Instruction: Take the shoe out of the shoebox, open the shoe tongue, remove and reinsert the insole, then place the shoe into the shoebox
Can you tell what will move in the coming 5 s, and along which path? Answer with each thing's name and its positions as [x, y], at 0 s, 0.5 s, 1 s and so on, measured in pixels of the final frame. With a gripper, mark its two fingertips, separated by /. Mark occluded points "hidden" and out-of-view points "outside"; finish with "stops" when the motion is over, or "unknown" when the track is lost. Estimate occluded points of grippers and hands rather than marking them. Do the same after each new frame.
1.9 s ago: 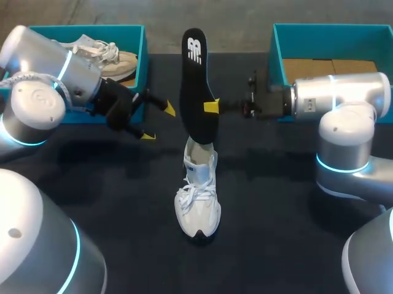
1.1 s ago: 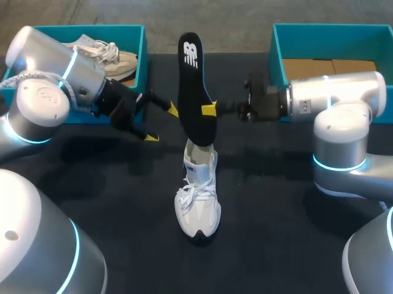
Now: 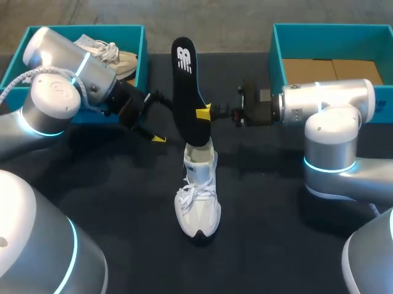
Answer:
black insole: [189, 94] [189, 94] [195, 97] [196, 102] [192, 99] [189, 98] [187, 101] [186, 104] [185, 100] [189, 96] [198, 96]
robot's right gripper: [197, 113]/[197, 113] [196, 113]/[197, 112] [202, 116]/[203, 115] [202, 119]/[202, 118] [200, 117]/[200, 117] [193, 115]/[193, 114] [191, 119]/[191, 119] [192, 121]/[192, 121] [190, 115]/[191, 115] [194, 113]/[195, 113] [203, 114]/[203, 114]

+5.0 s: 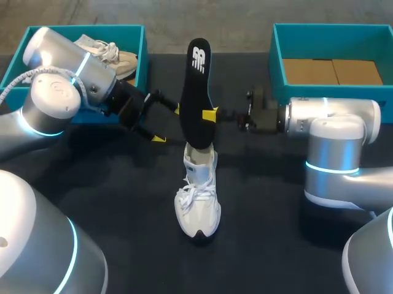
black insole: [198, 96] [203, 104] [206, 110] [201, 103] [198, 101] [198, 106] [200, 110] [201, 113] [203, 117] [203, 121] [203, 125]
robot's right gripper: [203, 114]/[203, 114] [208, 122]/[208, 121] [210, 127]/[210, 127] [207, 120]/[207, 120] [203, 118]/[203, 117] [203, 123]/[203, 122] [204, 126]/[204, 126] [204, 129]/[204, 129] [207, 133]/[207, 133] [206, 137]/[206, 137] [208, 141]/[208, 140]

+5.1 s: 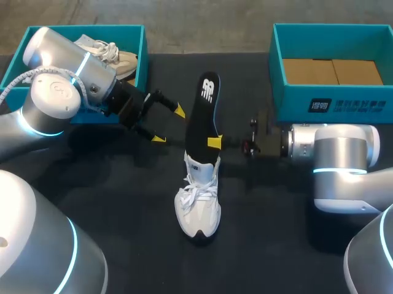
black insole: [203, 126] [203, 129] [203, 132] [202, 135] [200, 136] [198, 138] [198, 137] [198, 137] [198, 136] [198, 134] [197, 133]
robot's right gripper: [208, 142]/[208, 141] [207, 144]/[207, 144] [208, 148]/[208, 148] [207, 154]/[207, 153] [206, 154]/[206, 154] [205, 152]/[205, 149] [206, 150]/[206, 147] [205, 146]/[206, 142] [203, 140]/[204, 137] [202, 136]/[203, 133] [202, 134]/[202, 134]

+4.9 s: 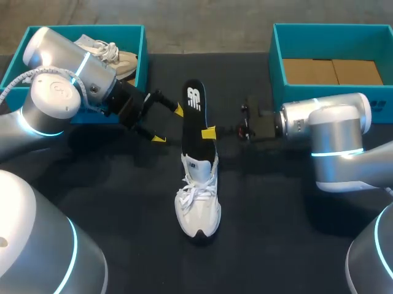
black insole: [197, 133] [198, 133] [198, 138] [199, 142] [200, 149] [199, 151] [199, 154] stops
robot's right gripper: [202, 134]/[202, 134] [202, 135]/[202, 135] [203, 141]/[203, 140] [204, 145]/[204, 145] [205, 152]/[205, 152] [203, 159]/[203, 159] [204, 159]/[204, 158] [203, 156]/[204, 153] [202, 148]/[202, 146] [202, 142]/[202, 140] [199, 137]/[199, 137]

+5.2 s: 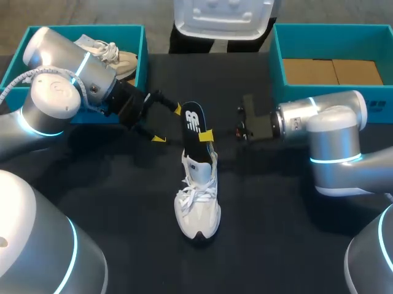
black insole: [197, 155] [198, 162] [199, 170] [199, 171] [198, 171] [198, 171] [198, 171] [198, 174] [198, 181] stops
robot's right gripper: [199, 137]/[199, 137] [203, 146]/[203, 146] [202, 155]/[203, 155] [203, 155]/[203, 155] [202, 148]/[203, 146] [201, 140]/[202, 138] [199, 134]/[200, 133] [199, 138]/[199, 137] [199, 149]/[199, 149] [200, 151]/[200, 151] [198, 146]/[202, 144]

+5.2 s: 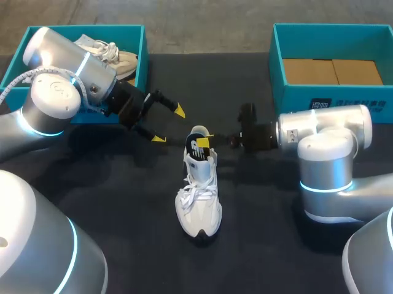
black insole: [199, 181] [201, 179] [201, 181] [201, 181] [201, 181] [203, 179] [205, 180] stops
white sneaker: [200, 186] [201, 186] [201, 186] [201, 186] [201, 186] [203, 183] [205, 184] [206, 184] stops
robot's right gripper: [197, 142]/[201, 140] [200, 139]/[200, 139] [197, 143]/[198, 143] [200, 149]/[201, 149] [201, 147]/[201, 147] [196, 141]/[202, 140] [195, 140]/[201, 138] [201, 140]/[201, 140] [200, 146]/[200, 146] [194, 139]/[202, 136] [193, 135]/[201, 131]

